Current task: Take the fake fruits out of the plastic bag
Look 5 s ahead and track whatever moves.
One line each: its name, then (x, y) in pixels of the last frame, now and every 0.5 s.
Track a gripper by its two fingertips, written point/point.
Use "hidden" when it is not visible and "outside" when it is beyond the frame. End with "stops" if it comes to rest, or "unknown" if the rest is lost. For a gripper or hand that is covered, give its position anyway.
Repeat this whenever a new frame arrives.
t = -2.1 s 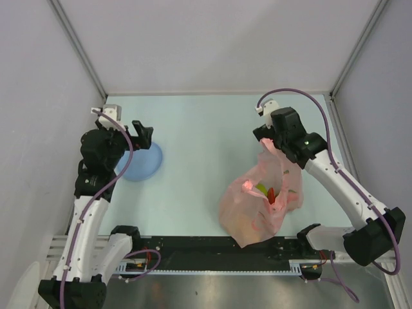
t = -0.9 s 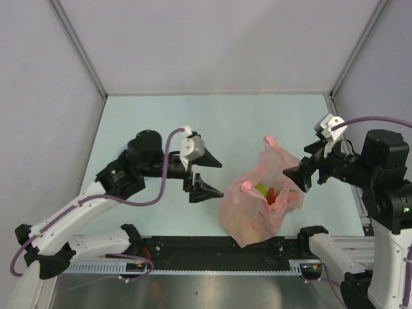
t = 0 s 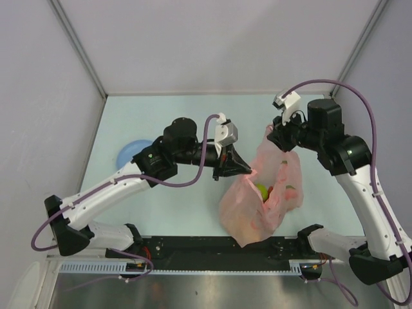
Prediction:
pink plastic bag: (262, 191) (248, 148) (224, 84) (225, 103) (225, 110) stops
blue plate: (139, 160) (139, 160) (139, 160) (139, 160) (139, 160) (139, 160) (148, 162) (188, 172) (213, 193) stops
yellow mango: hidden hidden (212, 74) (214, 99) (215, 108) (215, 108) (215, 108) hidden hidden hidden hidden
red watermelon slice: (270, 192) hidden (235, 80) hidden hidden hidden hidden hidden hidden hidden hidden
green pear: (261, 191) hidden (225, 78) hidden hidden hidden hidden hidden hidden hidden hidden
dark grape bunch: hidden hidden (214, 83) (218, 108) (219, 116) stops
robot's left gripper: (251, 170)/(251, 170) (219, 84)/(219, 84) (206, 74)/(206, 74) (198, 101)/(199, 102) (116, 132)/(135, 123) (134, 152)/(134, 152) (163, 162)/(163, 162) (199, 189)/(199, 189) (224, 210)/(224, 210) (210, 133)/(221, 145) (198, 110)/(212, 120)
robot's right gripper: (268, 136)/(269, 135) (260, 84)/(260, 84) (249, 68)/(249, 68) (247, 107)/(247, 107) (255, 98)/(278, 90) (259, 116)/(262, 115) (261, 120)/(266, 118) (266, 123)/(272, 121) (267, 128)/(274, 125) (252, 137)/(266, 127) (233, 141)/(243, 126)

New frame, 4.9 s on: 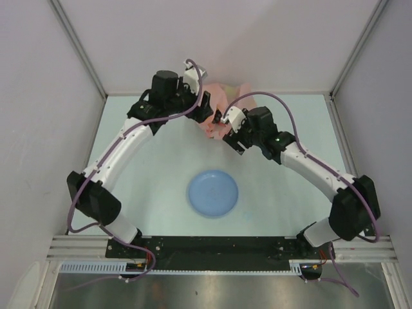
pink plastic bag: (225, 111) (226, 111) (237, 108) (236, 123) (234, 127) (230, 131) (225, 132) (225, 133) (227, 133) (227, 127) (228, 127)
yellow mango: hidden (217, 107) (215, 106) (217, 121) (215, 123) (215, 123) (213, 125) (210, 127) (212, 130) (221, 168) (210, 182)
dark grape bunch: (218, 117) (219, 116) (224, 115) (225, 132) (222, 135) (221, 139) (221, 142) (220, 143) (221, 143) hidden (222, 143)
oblong yellow fruit: hidden hidden (210, 117) (213, 132) (212, 134) (211, 138) stops
robot's left gripper: (198, 102)/(212, 112) (206, 121)/(214, 126) (202, 125)/(202, 125) (205, 136)/(205, 136) (205, 135)/(205, 135) (203, 136)/(203, 136) (200, 148)/(200, 148) (199, 146)/(199, 146) (199, 143)/(199, 143) stops
robot's right gripper: (232, 143)/(243, 126) (247, 124)/(247, 123) (280, 122)/(280, 122) (264, 126)/(281, 120) (231, 129)/(235, 127) (220, 132)/(223, 131) (210, 121)/(223, 114) (210, 129)/(217, 122) (218, 133)/(224, 126) (229, 180)/(231, 169) (218, 187)/(216, 176)

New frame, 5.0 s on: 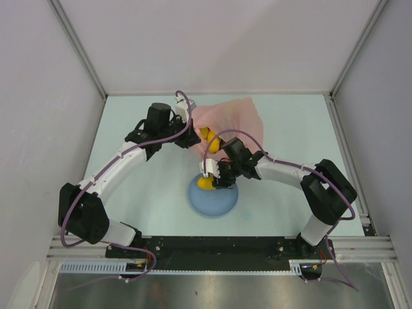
pink plastic bag: (229, 127) (227, 127) (226, 127) (230, 127) (234, 126) (234, 125) (234, 124) (237, 125) (239, 126) (236, 125) (234, 125)
dark grape bunch: (222, 143) (223, 140) (223, 136) (224, 135) stops
robot's left gripper: (200, 140)/(200, 140) (199, 141)/(199, 141) (200, 135)/(200, 135) (207, 124)/(207, 124) (218, 125)/(218, 125) (218, 125)/(218, 125) (218, 126)/(218, 126) (218, 126)/(218, 126) (218, 125)/(218, 125) (218, 126)/(218, 126) (216, 130)/(216, 130)
robot's right gripper: (216, 187)/(214, 176) (214, 187)/(210, 166) (224, 144)/(232, 124) (249, 118)/(263, 110) (229, 126)/(239, 121) (233, 125)/(244, 122) (240, 110)/(256, 105) (232, 100)/(248, 93) (231, 123)/(241, 119) (233, 132)/(244, 131) (234, 126)/(241, 126)

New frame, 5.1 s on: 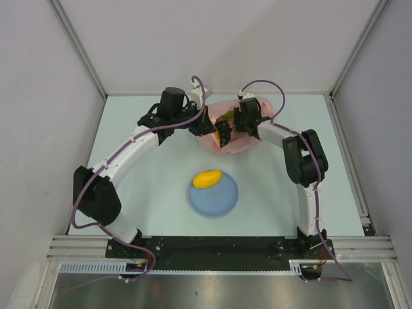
red watermelon slice: (239, 130) (238, 126) (234, 137) (227, 175) (229, 176) (230, 181) (228, 179) (226, 178) stops
robot's left gripper: (216, 130)/(216, 130) (217, 127)/(217, 127) (217, 122)/(217, 122) (212, 127)/(212, 127) (210, 130)/(210, 130) (209, 131)/(209, 131) (208, 134)/(208, 134) stops
robot's right gripper: (236, 126)/(241, 126) (243, 121)/(243, 121) (251, 151)/(251, 151) (239, 179)/(239, 179) (239, 180)/(239, 180) (239, 189)/(239, 189) (236, 186)/(238, 185) (234, 184)/(234, 184) (233, 181)/(234, 181) (229, 186)/(236, 174) (235, 150)/(248, 142)

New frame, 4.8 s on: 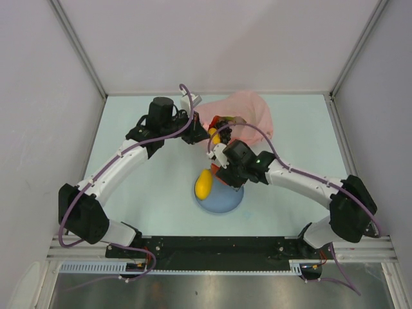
pink plastic bag: (236, 120) (236, 121) (228, 125) (227, 126) (225, 125) (228, 123) (236, 122) (234, 125) (229, 122) stops
green pear: (229, 118) (227, 117) (224, 116) (226, 111) (225, 108) (225, 107) hidden (236, 120) (234, 120) (233, 123) (238, 129)
robot's left gripper: (210, 135)/(210, 135) (210, 131)/(210, 131) (208, 134)/(208, 134) (212, 132)/(212, 132) (214, 134)/(214, 134) (215, 133)/(215, 133) (218, 127)/(218, 127) (222, 120)/(222, 120) (219, 111)/(219, 111) (217, 122)/(217, 122) (217, 121)/(217, 121)
robot's right gripper: (232, 183)/(240, 170) (234, 127)/(245, 124) (224, 125)/(235, 124) (222, 111)/(239, 110) (224, 111)/(236, 111) (230, 112)/(232, 112) (275, 105)/(284, 106) (231, 117)/(234, 116) (225, 116)/(231, 114) (222, 115)/(238, 108) (232, 116)/(236, 114)

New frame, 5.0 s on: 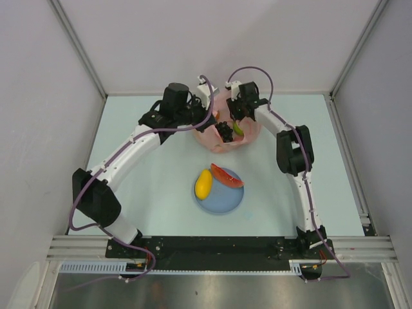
pink plastic bag: (227, 123) (233, 122) (234, 124) (232, 122) (230, 122) (227, 124) (231, 124) (234, 124) stops
green pear: (238, 129) (243, 124) (242, 127) hidden hidden (241, 128) (244, 123) (247, 120) hidden (221, 188) (217, 191)
small red-orange fruit: (217, 116) hidden hidden hidden hidden hidden hidden hidden hidden (212, 125) (211, 127)
robot's left gripper: (217, 121)/(217, 121) (216, 121)/(216, 121) (222, 122)/(222, 122) (224, 109)/(224, 109) (223, 116)/(223, 116) (223, 119)/(223, 119) (222, 120)/(222, 120) (214, 117)/(214, 117) (211, 126)/(211, 126) (206, 136)/(206, 136) (202, 142)/(202, 142)
robot's right gripper: (232, 116)/(236, 114) (249, 111)/(258, 109) (254, 103)/(268, 97) (234, 127)/(236, 125) (227, 123)/(240, 114) (234, 129)/(248, 120) (241, 130)/(252, 123) (237, 129)/(247, 118) (224, 188)/(226, 169) (223, 196)/(225, 179) (216, 200)/(217, 184)

